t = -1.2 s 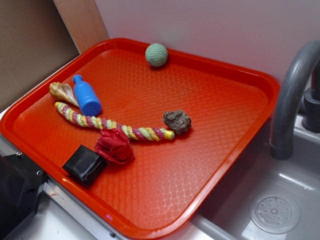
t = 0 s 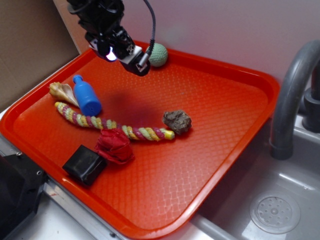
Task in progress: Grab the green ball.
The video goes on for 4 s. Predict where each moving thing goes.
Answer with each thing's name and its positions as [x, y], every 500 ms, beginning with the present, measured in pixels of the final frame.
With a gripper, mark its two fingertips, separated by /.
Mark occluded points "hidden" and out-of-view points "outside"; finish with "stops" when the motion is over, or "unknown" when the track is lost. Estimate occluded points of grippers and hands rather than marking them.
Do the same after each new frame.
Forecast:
green crocheted ball: [157, 55] [157, 55] [157, 55] [157, 55] [157, 55] [156, 56] [148, 49] [132, 28] hidden
robot's right gripper: [117, 48]/[142, 56] [123, 48]/[147, 56] [124, 48]/[147, 56] [134, 49]/[158, 56] [136, 41]/[160, 45] [147, 47]/[167, 51] [146, 59]/[159, 63] [138, 44]/[149, 46] [89, 5]/[102, 5]

